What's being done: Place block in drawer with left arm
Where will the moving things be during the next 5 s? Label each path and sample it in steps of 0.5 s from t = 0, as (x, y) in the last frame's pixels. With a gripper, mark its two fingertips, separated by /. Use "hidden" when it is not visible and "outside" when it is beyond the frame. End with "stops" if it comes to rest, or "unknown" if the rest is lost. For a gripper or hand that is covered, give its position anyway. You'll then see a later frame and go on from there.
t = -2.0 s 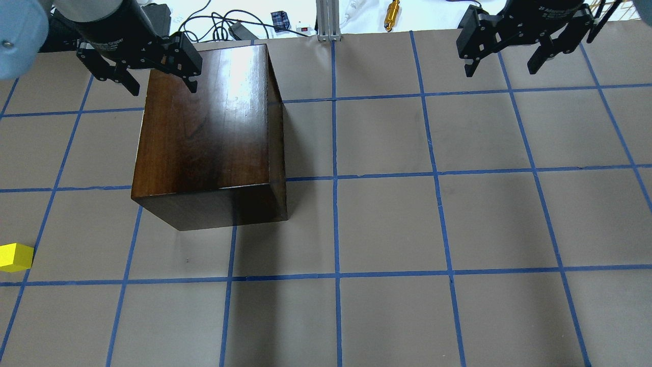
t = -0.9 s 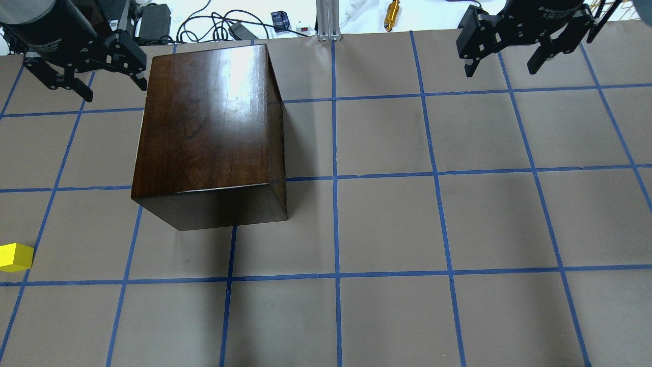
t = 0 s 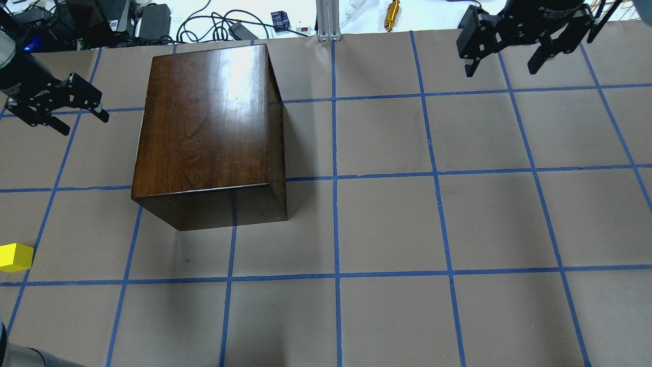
wooden drawer: hidden hidden hidden hidden hidden hidden hidden (198, 139) (192, 139) (179, 140) (165, 142)
left gripper: (67, 133)/(107, 119) (93, 139)/(126, 125) (104, 141)/(133, 126) (116, 144)/(141, 127) (122, 147)/(144, 128) (123, 148)/(144, 129) (120, 146)/(143, 128) (117, 146)/(139, 129) (110, 147)/(135, 131) (96, 152)/(121, 134) (83, 156)/(108, 138)

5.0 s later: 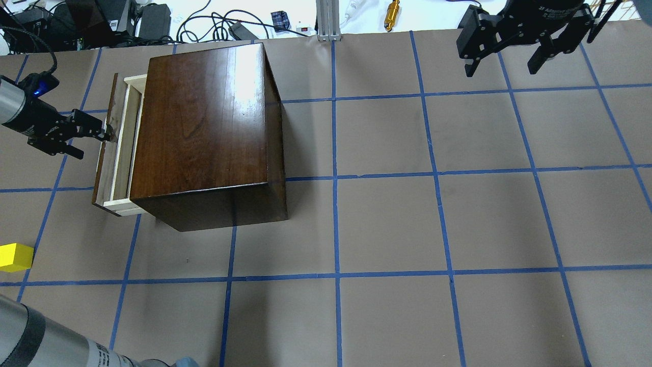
wooden drawer: (165, 142) (157, 143) (154, 144) (147, 145) stops
left gripper: (83, 156)/(108, 138) (74, 159)/(100, 141) (70, 159)/(97, 141) (59, 159)/(87, 142) (53, 156)/(85, 143) (18, 159)/(52, 152) (0, 204)/(15, 195) outside outside (0, 273)/(4, 238) (0, 275)/(7, 239)

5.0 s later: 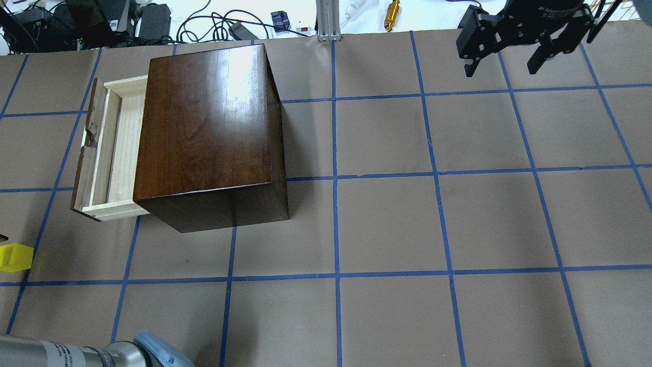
yellow block: (15, 258) (15, 258) (15, 259) (14, 260) (11, 248) (4, 226) (7, 191) (31, 124) (72, 109) (103, 114) (117, 124)
left gripper: (0, 275)/(7, 239) (3, 279)/(14, 239) (6, 278)/(15, 242) (10, 277)/(14, 245) outside outside outside (38, 134)/(31, 96) (74, 127)/(68, 90) (104, 131)/(103, 96) (118, 139)/(118, 105)

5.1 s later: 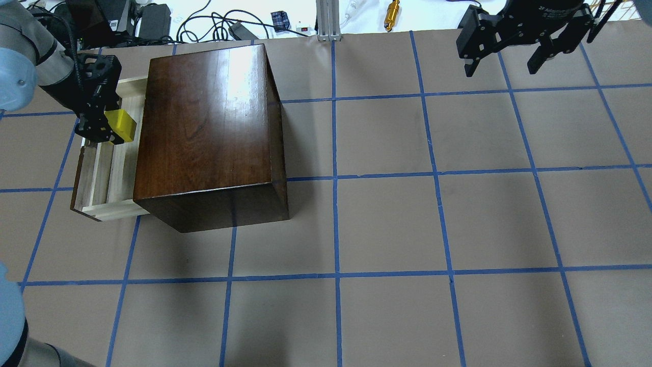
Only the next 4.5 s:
yellow block: (118, 126) (122, 143) (123, 150) stops
left gripper: (119, 142)/(119, 107) (121, 158)/(121, 124) (123, 165)/(122, 131) (115, 167)/(125, 131) (109, 156)/(113, 120) (121, 139)/(116, 104) (139, 132)/(159, 116) (158, 126)/(202, 128) (160, 119)/(215, 125) (148, 111)/(206, 111)

